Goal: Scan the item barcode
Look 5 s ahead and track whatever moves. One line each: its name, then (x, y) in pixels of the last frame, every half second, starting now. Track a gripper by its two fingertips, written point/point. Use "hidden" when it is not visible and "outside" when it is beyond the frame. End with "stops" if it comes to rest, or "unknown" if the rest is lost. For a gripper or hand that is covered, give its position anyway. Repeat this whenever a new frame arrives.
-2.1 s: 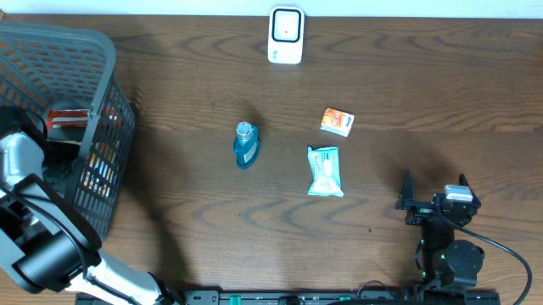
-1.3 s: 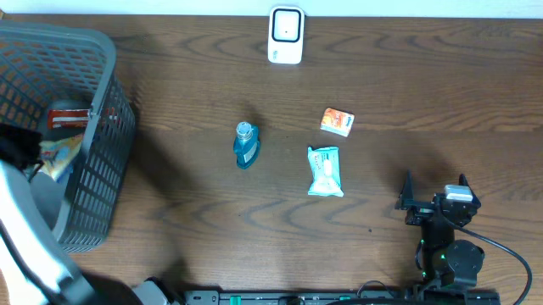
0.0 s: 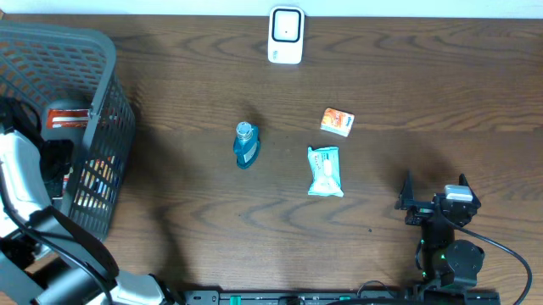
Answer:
yellow and white snack bag: (72, 182) (70, 183) (60, 163) (47, 86) (242, 100) (301, 134) (298, 156) (297, 161) stops
robot's left gripper: (58, 206)/(65, 165) (76, 193)/(80, 180) (54, 169)/(56, 166) (37, 83)/(39, 79) (282, 94)/(287, 94) (302, 142)/(307, 143) (291, 159)/(328, 165) (240, 102)/(294, 109) outside/(16, 112) (32, 148)/(61, 113) (68, 133)/(99, 107)

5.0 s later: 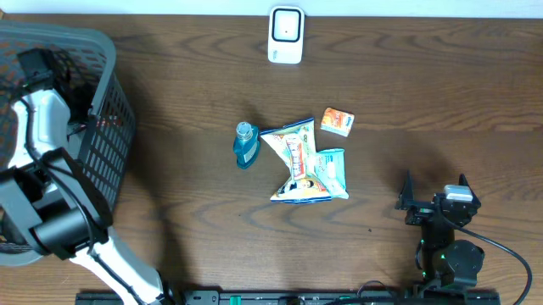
red wrapped snack bar: (84, 119) (78, 127) (69, 146) (67, 149) (66, 150) (61, 151) (67, 168) (77, 172) (75, 171) (58, 163) (41, 155)
robot's left gripper: (68, 133)/(99, 107) (73, 143)/(101, 118) (57, 172)/(76, 152) (65, 183)/(77, 149) (69, 193)/(66, 158) (59, 196)/(57, 160) (67, 184)/(68, 176) (44, 185)/(50, 143) (72, 199)/(72, 162) (66, 180)/(66, 179) (22, 157)/(22, 156)

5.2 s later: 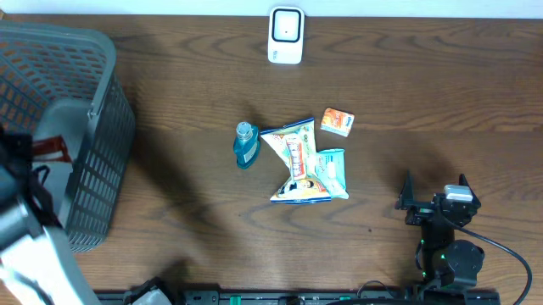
red wrapped snack bar: (34, 152) (132, 80) (321, 108) (347, 151) (358, 168) stops
robot's left gripper: outside (149, 68)/(150, 67) (321, 100)/(322, 100) (347, 155)/(362, 157) (305, 140)/(346, 150) (177, 32)/(236, 35) (76, 10)/(148, 16) outside/(55, 119) outside/(27, 225) outside outside

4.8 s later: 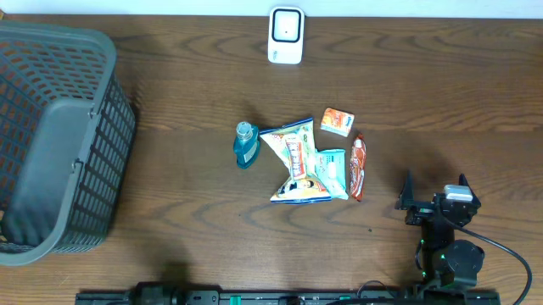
robot's left gripper: outside outside (44, 186)/(106, 183) (125, 161)/(170, 159) (138, 172)/(184, 171) (145, 184)/(188, 182) stops
robot's right gripper: (409, 171)/(458, 174) (409, 171)/(458, 174) (409, 171)/(458, 174) (409, 171)/(458, 174) (409, 171)/(458, 174) (409, 171)/(458, 174) (409, 171)/(458, 174) (407, 167)/(456, 168) (371, 187)/(402, 167) (370, 154)/(405, 145) (290, 157)/(323, 136)

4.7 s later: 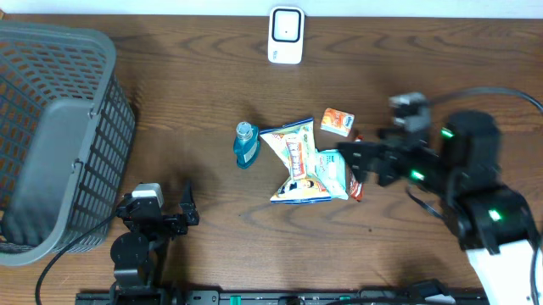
blue mouthwash bottle: (246, 146) (246, 146) (246, 146) (246, 146) (246, 146) (260, 175) (257, 180) (255, 184) (255, 184) (256, 185) (262, 175)
robot's right gripper: (339, 144)/(376, 133) (273, 161)/(302, 130) (260, 162)/(277, 120) (257, 163)/(261, 117) (244, 171)/(235, 128) (252, 166)/(242, 128) (233, 167)/(245, 127) (222, 179)/(240, 147) (233, 183)/(248, 159) (233, 183)/(243, 168) (238, 172)/(244, 162)

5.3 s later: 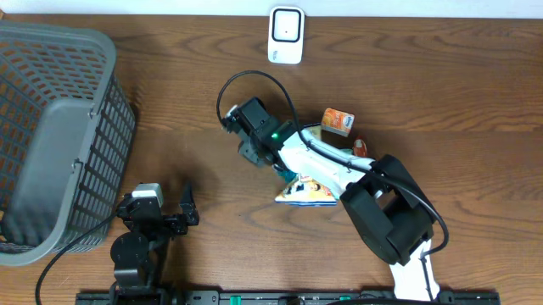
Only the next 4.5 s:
blue mouthwash bottle: (268, 158) (263, 152) (262, 155) (266, 156) (266, 156) (266, 156) (263, 153) (245, 141) (232, 141) (233, 151)
robot's right gripper: (250, 145)/(257, 135) (241, 134)/(250, 126) (237, 144)/(249, 134) (235, 146)/(254, 128) (246, 152)/(267, 122) (250, 156)/(265, 133) (248, 145)/(250, 142) (227, 133)/(232, 128) (215, 135)/(221, 130) (208, 148)/(237, 126)

